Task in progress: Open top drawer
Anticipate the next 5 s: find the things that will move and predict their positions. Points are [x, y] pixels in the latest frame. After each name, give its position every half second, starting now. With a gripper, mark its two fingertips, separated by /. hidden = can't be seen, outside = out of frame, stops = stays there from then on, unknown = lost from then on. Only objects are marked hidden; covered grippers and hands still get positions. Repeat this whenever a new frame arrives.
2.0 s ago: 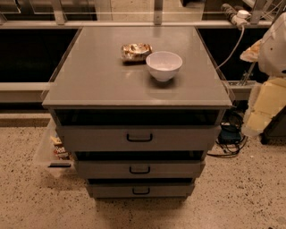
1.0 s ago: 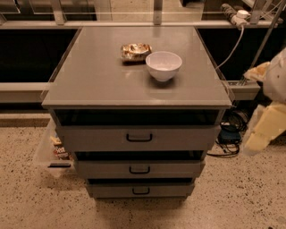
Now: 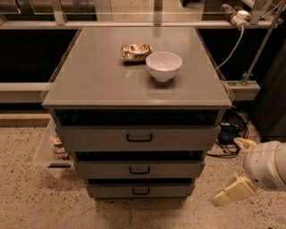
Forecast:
white gripper with yellow fingers: [235, 140]/[214, 203] [236, 134]/[211, 194] [234, 133]/[210, 191] [222, 132]/[201, 185] [214, 130]/[196, 180] [205, 126]/[189, 174] [196, 121]/[182, 167] [194, 116]/[181, 162] [197, 114]/[182, 159] [202, 118]/[185, 161] [204, 119]/[187, 160]

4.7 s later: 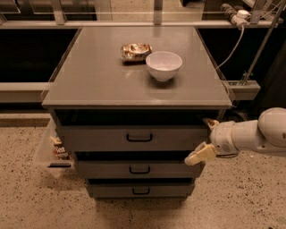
gray drawer with black handle: [139, 131] [139, 131] [139, 131] [139, 131] [139, 131] [139, 133] [139, 136] [139, 140] [139, 142] [139, 145] [139, 148]
white gripper with yellow fingers: [204, 120]/[186, 161] [204, 118]/[187, 159] [204, 116]/[187, 156] [203, 115]/[186, 155] [200, 117]/[184, 157] [197, 121]/[183, 159] [198, 129]/[187, 166] [199, 135]/[189, 173] [199, 139]/[190, 177] [201, 144]/[192, 180] [202, 148]/[194, 184]

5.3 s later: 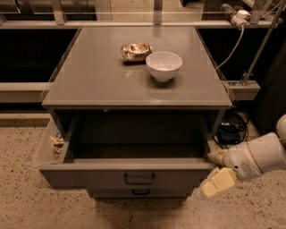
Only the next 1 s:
white gripper with yellow fingers: [208, 155]/[200, 194] [209, 150]/[201, 191] [216, 128]/[209, 178]

